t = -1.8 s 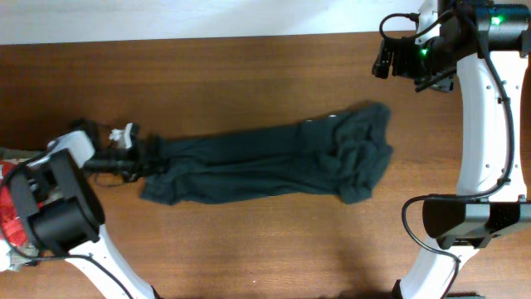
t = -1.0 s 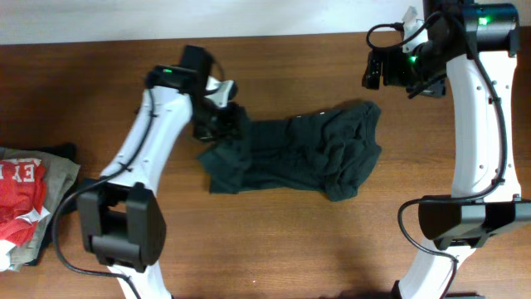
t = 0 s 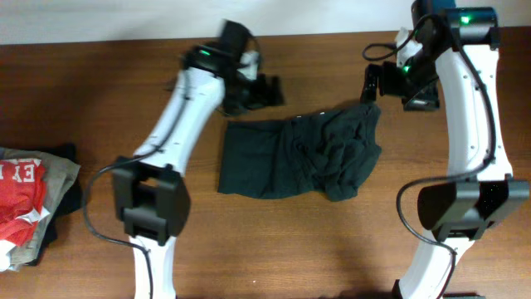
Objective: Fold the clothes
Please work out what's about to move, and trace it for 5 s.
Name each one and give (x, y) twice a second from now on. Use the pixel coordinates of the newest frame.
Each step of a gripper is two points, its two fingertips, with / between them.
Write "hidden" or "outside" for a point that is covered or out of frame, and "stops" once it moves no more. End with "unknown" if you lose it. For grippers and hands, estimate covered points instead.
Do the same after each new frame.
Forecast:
dark Nike T-shirt: (304, 153) (292, 154) (288, 155) (310, 157) (292, 168) (281, 167) (273, 166) (272, 167) (269, 169) stops
robot's left gripper: (254, 111)/(288, 103) (168, 116)/(205, 108) (162, 123)/(200, 117) (168, 124)/(206, 119) (168, 124)/(206, 118) (166, 113)/(205, 109) (162, 109)/(201, 105) (154, 110)/(193, 106) (144, 111)/(183, 108) stops
robot's right gripper: (361, 100)/(403, 107) (350, 157)/(381, 169) (322, 147)/(323, 148) (355, 131)/(357, 131) (307, 151)/(308, 151) (300, 160)/(301, 160) (260, 159)/(295, 155) (346, 119)/(347, 119) (293, 152)/(293, 152) (253, 168)/(253, 168) (237, 128)/(237, 128)

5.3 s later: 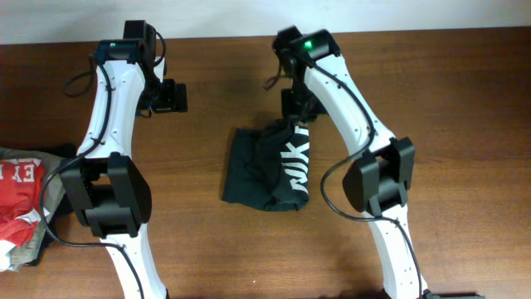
dark Nike T-shirt: (267, 169) (264, 182) (264, 189) (266, 192) (263, 196) (259, 199) (258, 201) (261, 201) (266, 202) (271, 198) (278, 194)
robot's left gripper: (143, 113)/(183, 110) (143, 113)/(183, 109) (140, 106)/(179, 102) (144, 108)/(183, 103) (145, 112)/(183, 107) (145, 112)/(183, 107) (151, 112)/(188, 106) (225, 198)/(240, 182) (218, 220)/(230, 200) (228, 223)/(251, 201) (242, 196)/(254, 177)
robot's right gripper: (304, 125)/(304, 125) (245, 154)/(245, 154) (301, 157)/(301, 157) (290, 188)/(290, 187) (255, 200)/(256, 200) (276, 181)/(276, 181) (252, 180)/(272, 171) (370, 68)/(412, 76) (338, 75)/(380, 77) (338, 76)/(380, 77) (339, 80)/(380, 81)

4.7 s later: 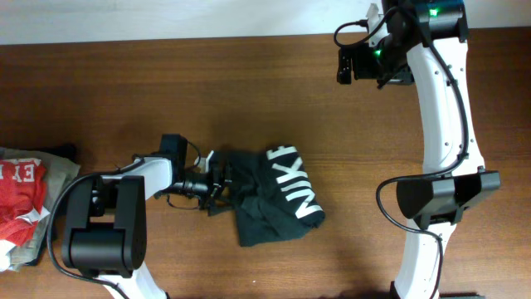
dark Nike T-shirt: (274, 196) (281, 193) (283, 192) (283, 192) (270, 182) (251, 171) (236, 167) (234, 167) (233, 161) (161, 142) (58, 141)
robot's left gripper: (238, 207)/(253, 184) (247, 195)/(261, 177) (249, 194)/(264, 176) (249, 194)/(264, 176) (251, 191)/(251, 190) (210, 173)/(210, 173) (203, 176)/(217, 152) (206, 178)/(223, 156) (222, 167)/(222, 167) (174, 108)/(175, 108) (31, 143)/(32, 142)
robot's right gripper: (339, 79)/(380, 80) (337, 97)/(378, 98) (303, 170)/(304, 170) (274, 199)/(275, 199) (299, 134)/(299, 134) (305, 122)/(305, 122) (291, 148)/(291, 148) (258, 164)/(258, 164) (258, 165)/(258, 165) (311, 95)/(311, 95) (287, 105)/(287, 105)

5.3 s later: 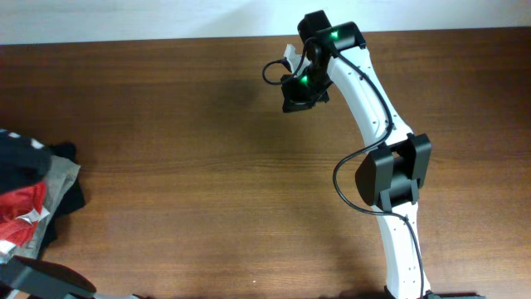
dark Nike T-shirt: (10, 162) (10, 179) (12, 192) (13, 198) (14, 200) hidden hidden (14, 200) stops
robot's left gripper: outside outside outside outside outside/(8, 130) (153, 77)/(153, 77) (45, 174)/(45, 174) (7, 174)/(98, 182) (25, 187)/(110, 194) (28, 189)/(112, 196) (14, 229)/(78, 201)
robot's right gripper: (285, 111)/(285, 111) (285, 112)/(285, 112) (280, 117)/(280, 117) (277, 120)/(286, 119) (266, 105)/(289, 101) (337, 36)/(385, 22) (470, 102)/outside outside outside stops

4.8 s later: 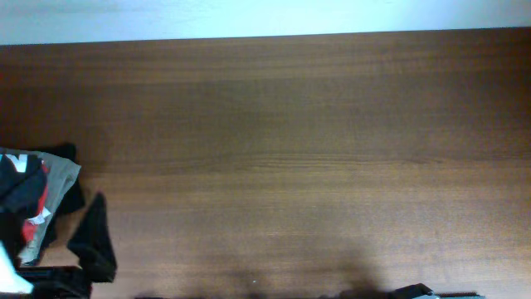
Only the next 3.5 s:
robot's left gripper: (21, 197)/(104, 197) (56, 161)/(105, 130) (123, 167)/(163, 160) (131, 198)/(172, 188) stops
robot's right gripper: outside outside outside outside outside (462, 68)/outside (349, 186)/(390, 171) (350, 194)/(389, 183)

